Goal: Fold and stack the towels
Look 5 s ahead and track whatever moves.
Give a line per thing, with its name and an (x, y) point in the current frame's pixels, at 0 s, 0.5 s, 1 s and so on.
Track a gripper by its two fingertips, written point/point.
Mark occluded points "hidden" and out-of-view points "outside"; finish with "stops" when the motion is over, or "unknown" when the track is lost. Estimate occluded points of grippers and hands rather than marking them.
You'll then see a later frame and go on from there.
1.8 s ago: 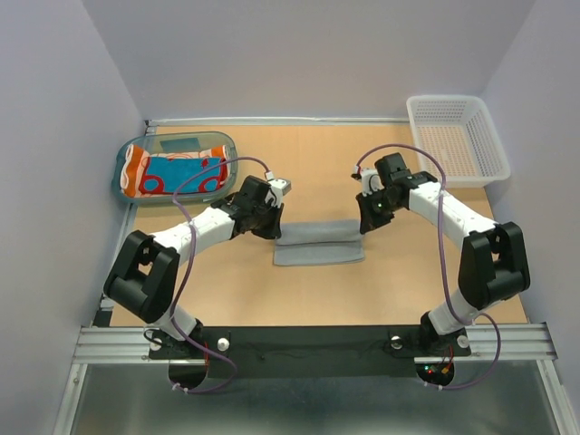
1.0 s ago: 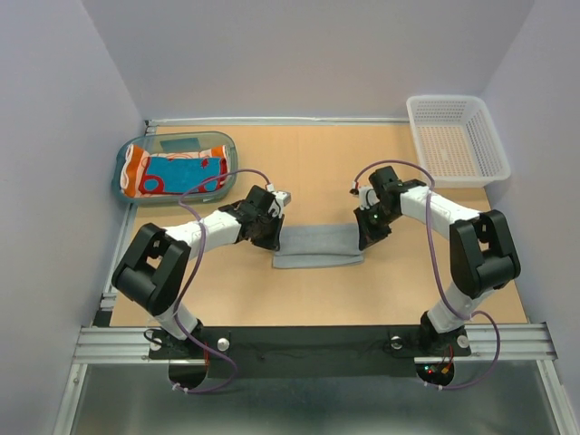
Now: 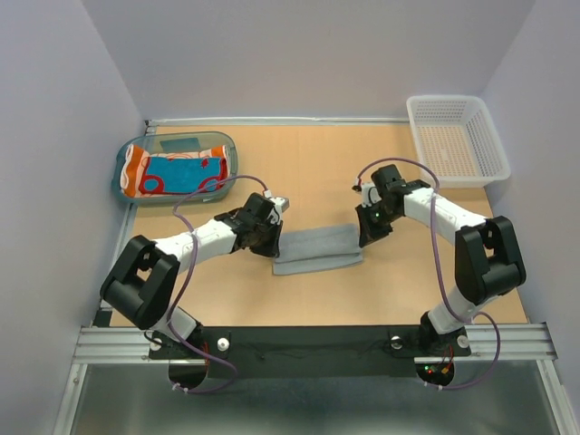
grey towel: (318, 249) (318, 250) (319, 250) (319, 250) (319, 250) (324, 242) (323, 242) (324, 238) stops
robot's left gripper: (277, 253)/(277, 253) (266, 252)/(281, 255) (289, 241)/(299, 242) (283, 267)/(291, 267) (280, 267)/(289, 266) (291, 263)/(300, 262) (257, 220)/(278, 211) (200, 221)/(227, 209) (196, 229)/(223, 218) (201, 229)/(227, 218) (233, 237)/(253, 222)
robot's right gripper: (360, 245)/(360, 245) (355, 243)/(362, 241) (343, 248)/(349, 247) (350, 261)/(356, 262) (340, 229)/(346, 229) (346, 222)/(353, 223) (309, 223)/(329, 215) (286, 265)/(300, 253) (284, 268)/(295, 258) (292, 260)/(293, 260) (287, 245)/(288, 245)

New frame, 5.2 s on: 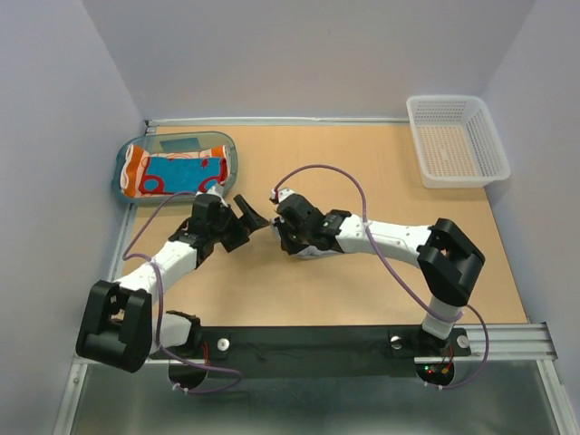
grey towel: (316, 237) (316, 237) (315, 237) (302, 230) (260, 196) (219, 162) (207, 163) (191, 170) (183, 170) stops
robot's left gripper: (249, 238)/(268, 223) (269, 245)/(285, 229) (276, 246)/(287, 235) (280, 227)/(280, 227) (227, 154)/(227, 154) (187, 150)/(187, 150) (172, 150)/(172, 150) (163, 159)/(164, 159) (132, 172)/(156, 170) (144, 153)/(173, 144) (129, 206)/(161, 191)
robot's right gripper: (283, 245)/(284, 245) (282, 245)/(283, 245) (281, 247)/(282, 246) (278, 249)/(294, 242) (299, 238)/(325, 228) (310, 253)/(336, 240) (310, 252)/(336, 239) (312, 255)/(338, 241) (317, 252)/(343, 239) (380, 197)/(412, 202) (445, 185)/(479, 200)

